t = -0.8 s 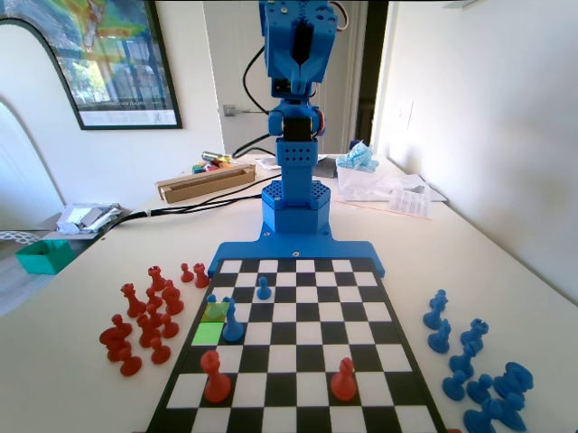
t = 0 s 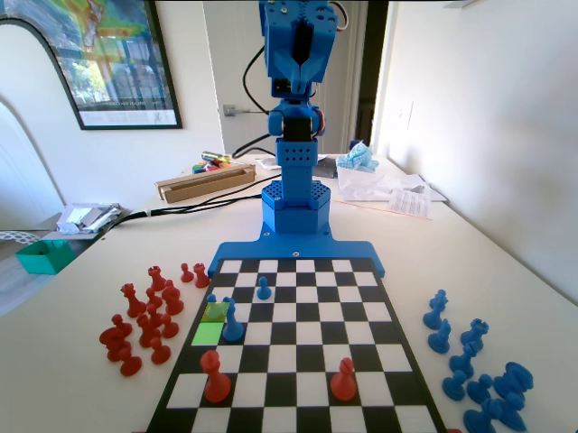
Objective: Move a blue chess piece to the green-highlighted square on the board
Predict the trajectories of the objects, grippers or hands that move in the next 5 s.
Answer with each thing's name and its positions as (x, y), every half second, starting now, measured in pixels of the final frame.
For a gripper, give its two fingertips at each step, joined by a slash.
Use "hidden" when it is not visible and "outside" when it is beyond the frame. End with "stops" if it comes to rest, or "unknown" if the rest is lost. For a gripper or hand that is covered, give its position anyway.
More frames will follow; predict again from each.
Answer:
gripper: (292, 112)/(293, 112) (297, 111)/(297, 111) (269, 142)/(269, 142) (218, 226)/(218, 226) (189, 298)/(191, 298) (199, 312)/(210, 315) (208, 318)/(219, 320) (205, 328)/(216, 330) (201, 336)/(212, 338) (200, 337)/(203, 338) (207, 326)/(209, 326)

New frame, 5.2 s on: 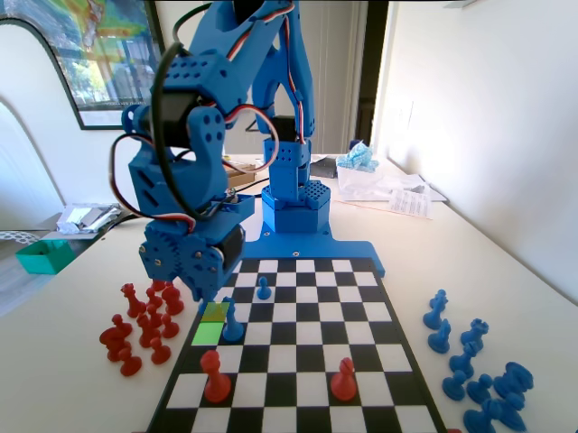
small blue pawn: (205, 304) (195, 320) (192, 328) (199, 328) (205, 328) stops
gripper: (201, 326)/(203, 327) (189, 342)/(192, 343) (184, 353)/(186, 353) (194, 359)/(197, 359) (194, 359)/(201, 360) (193, 346)/(203, 349) (187, 340)/(199, 343) (194, 273)/(207, 275) (268, 132)/(283, 132) (296, 124)/(305, 124) (295, 126)/(297, 127)

